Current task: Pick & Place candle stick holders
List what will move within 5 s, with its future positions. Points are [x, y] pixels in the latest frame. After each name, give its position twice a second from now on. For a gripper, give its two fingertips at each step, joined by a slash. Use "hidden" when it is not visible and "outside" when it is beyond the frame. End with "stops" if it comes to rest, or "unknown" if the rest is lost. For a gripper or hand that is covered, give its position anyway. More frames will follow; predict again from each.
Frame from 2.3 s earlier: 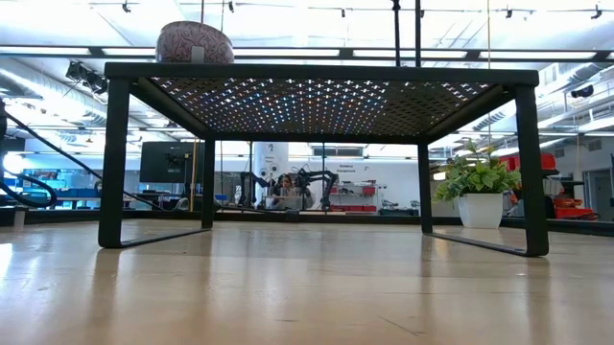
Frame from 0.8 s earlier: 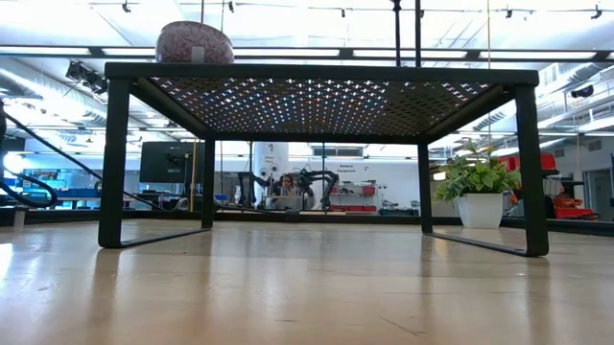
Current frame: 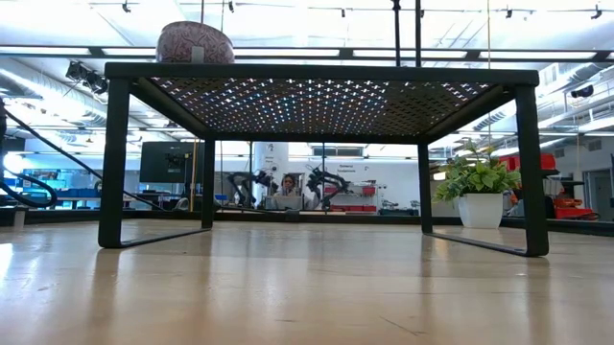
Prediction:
robot's left gripper: outside outside outside outside outside [222, 51]/[220, 32] [222, 85]/[218, 64] [229, 99]/[227, 79] [231, 107]/[223, 85] [241, 118]/[237, 99] [245, 121]/[241, 101]

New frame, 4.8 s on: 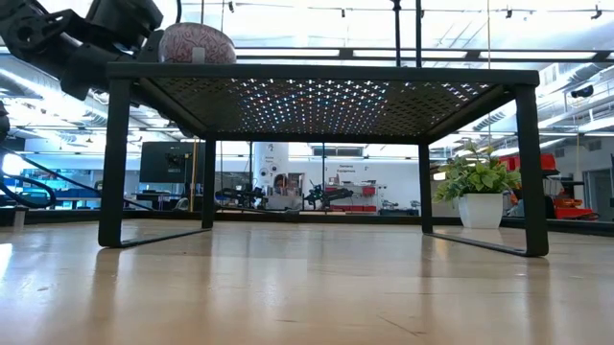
robot's left gripper: [244, 123]/[241, 105] [246, 120]/[241, 98] [250, 105]/[246, 79] [253, 105]/[250, 78] [255, 113]/[255, 86] [254, 118]/[256, 93] [252, 122]/[258, 92] [256, 105]/[257, 74] [249, 43]/outside [140, 16]/outside outside

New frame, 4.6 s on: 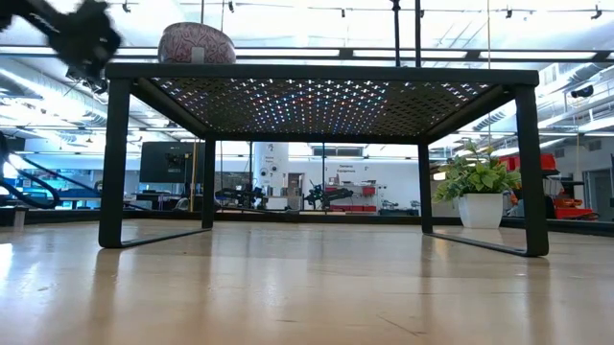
robot's left gripper: [108, 6]/outside outside outside outside outside outside outside outside outside outside [9, 255]/outside

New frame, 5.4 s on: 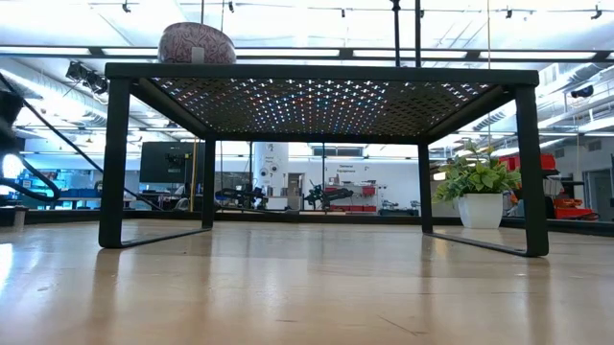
robot's left gripper: [16, 155]/outside [81, 42]/outside [163, 49]/[147, 14] [198, 83]/[194, 58] [215, 76]/[211, 44] [234, 94]/[232, 67] [239, 85]/[237, 56] [239, 84]/[234, 52] [241, 86]/[237, 56] [242, 85]/[238, 55] [244, 81]/[240, 51]

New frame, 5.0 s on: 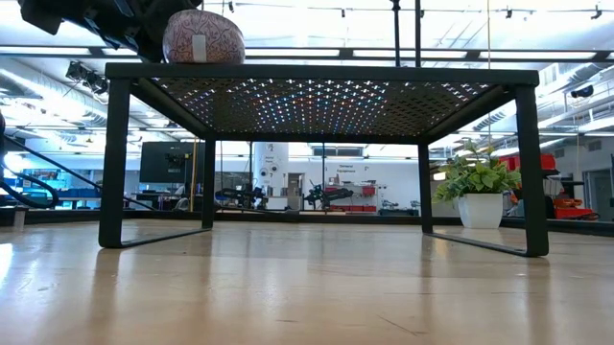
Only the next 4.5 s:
robot's left gripper: [244, 81]/[240, 51] [250, 67]/[250, 29] [250, 70]/[250, 36] [250, 72]/[249, 32] [253, 60]/[253, 13] [269, 68]/[269, 20] [285, 81]/[294, 46] [275, 70]/[282, 41] [258, 98]/[264, 76] [255, 95]/[260, 74]

